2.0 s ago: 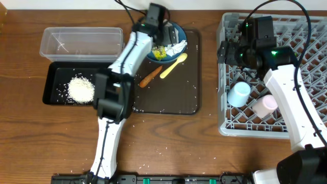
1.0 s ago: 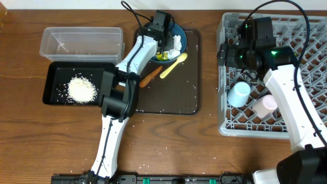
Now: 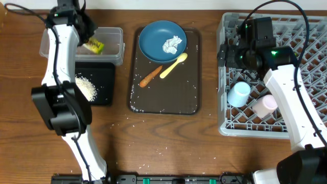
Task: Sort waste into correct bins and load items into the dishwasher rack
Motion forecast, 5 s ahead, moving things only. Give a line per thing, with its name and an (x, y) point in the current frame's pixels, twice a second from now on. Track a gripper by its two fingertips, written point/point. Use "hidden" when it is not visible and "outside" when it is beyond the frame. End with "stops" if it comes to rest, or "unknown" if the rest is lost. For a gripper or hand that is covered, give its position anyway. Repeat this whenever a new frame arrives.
yellow wrapper: (94, 45) (100, 56) stops
large white napkin: (86, 45) (95, 51) stops
small crumpled white tissue: (172, 44) (172, 44) (172, 44) (172, 44) (173, 43) hidden hidden hidden (112, 50) stops
robot's left gripper: (86, 36)/(87, 35) (86, 37)/(95, 27) (148, 26)/(165, 25) (159, 48)/(172, 49) (155, 38)/(155, 38) (88, 38)/(89, 37) (95, 51)/(103, 43) (119, 36)/(130, 30) (104, 43)/(116, 37) (96, 46)/(117, 36) (95, 46)/(118, 36)
robot's right gripper: (218, 55)/(241, 58) (218, 55)/(241, 58) (218, 56)/(241, 59) (218, 58)/(241, 60) (218, 58)/(242, 60) (218, 58)/(242, 60) (218, 58)/(242, 60) (210, 43)/(232, 45) (180, 35)/(195, 37) (181, 47)/(187, 48) (182, 43)/(182, 43)

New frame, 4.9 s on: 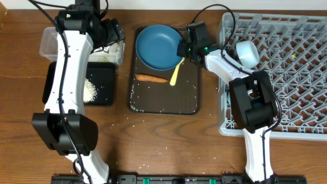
dark blue plate: (159, 47) (188, 21) (289, 13) hidden (315, 52) (308, 49) stops
robot's right gripper: (181, 46)/(181, 46) (219, 22)/(219, 22) outside outside outside outside outside (308, 22)/(308, 22) (278, 36)/(297, 14) (262, 10)/outside (184, 30)/(203, 25)

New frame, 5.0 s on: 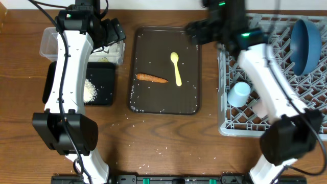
yellow spoon: (176, 68) (176, 68) (176, 68) (172, 67) (170, 68) (188, 57) (205, 47) (218, 49) (228, 60) (230, 60) (230, 60)
robot's right gripper: (184, 30)/(203, 25) (167, 54)/(181, 53) (170, 58)/(180, 58) (172, 56)/(173, 56) (172, 58)/(173, 58) (174, 61)/(174, 61) (183, 48)/(183, 48) (238, 30)/(238, 30) (224, 44)/(238, 39) (220, 39)/(242, 34) (224, 50)/(252, 45)

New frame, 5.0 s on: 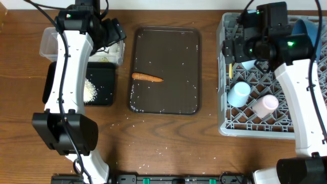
orange carrot: (147, 78) (147, 78) (147, 78) (147, 76) (121, 66) (92, 86) (86, 94) (86, 99) stops
robot's left gripper: (99, 47)/(120, 36) (141, 77)/(154, 63) (146, 84)/(153, 69) (147, 79)/(149, 76) (116, 64)/(119, 60) (83, 90)/(85, 85) (84, 96)/(86, 88) (63, 84)/(71, 59) (56, 83)/(64, 56) stops
robot's right gripper: (224, 50)/(252, 45) (228, 53)/(257, 49) (229, 53)/(257, 50) (229, 54)/(257, 50) (229, 55)/(257, 51) (228, 54)/(257, 51) (228, 54)/(257, 51) (230, 49)/(259, 45) (260, 56)/(301, 48) (274, 57)/(322, 50) (244, 91)/(278, 85)

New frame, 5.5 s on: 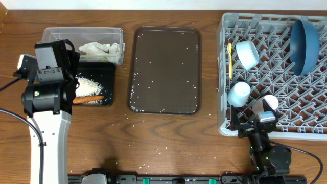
robot's left gripper: (56, 84)/(64, 55) (56, 84)/(64, 55) (56, 84)/(64, 55) (56, 85)/(64, 56) (65, 129)/(76, 103) (82, 103)/(110, 101) (88, 105)/(115, 105) stops

